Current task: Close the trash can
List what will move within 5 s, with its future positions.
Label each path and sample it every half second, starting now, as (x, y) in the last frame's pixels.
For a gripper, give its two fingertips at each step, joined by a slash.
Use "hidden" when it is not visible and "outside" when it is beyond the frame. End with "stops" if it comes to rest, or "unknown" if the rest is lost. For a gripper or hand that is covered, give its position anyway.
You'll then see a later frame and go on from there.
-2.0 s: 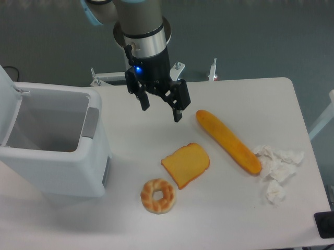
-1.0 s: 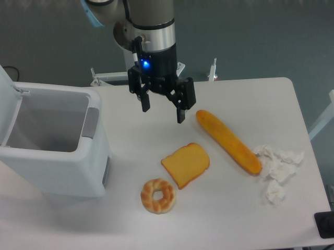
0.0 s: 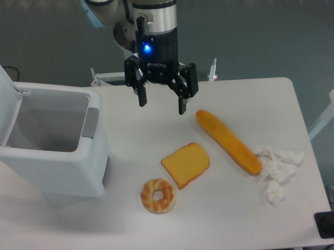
gripper: (181, 111)/(144, 104) (179, 96)/(140, 92) (146, 96)/(103, 92) (103, 88)/(55, 78) (52, 70)/(1, 49) (6, 54)/outside outside outside outside outside outside

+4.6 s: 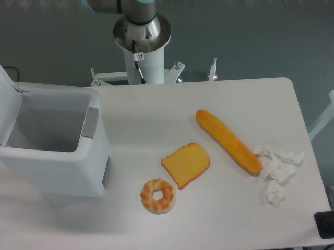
white trash can lid: (4, 103) (4, 103) (4, 103) (5, 100) (7, 98) (15, 103) (29, 109) (37, 114) (39, 115) (41, 116) (42, 117)
gripper: outside outside outside outside outside outside (22, 111)/outside (37, 117)/outside (46, 119)/(6, 98) (52, 119)/(13, 99) (61, 120)/(22, 101)

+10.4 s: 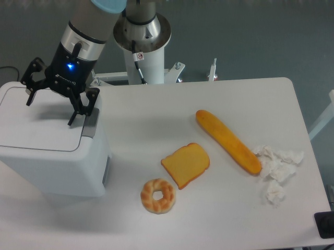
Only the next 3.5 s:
gripper: (68, 122)/(31, 104) (69, 122)/(31, 104) (75, 120)/(36, 102) (120, 117)/(77, 102) (197, 110)/(155, 99) (243, 92)/(202, 86) (259, 82)/(224, 75) (254, 70)/(225, 61)

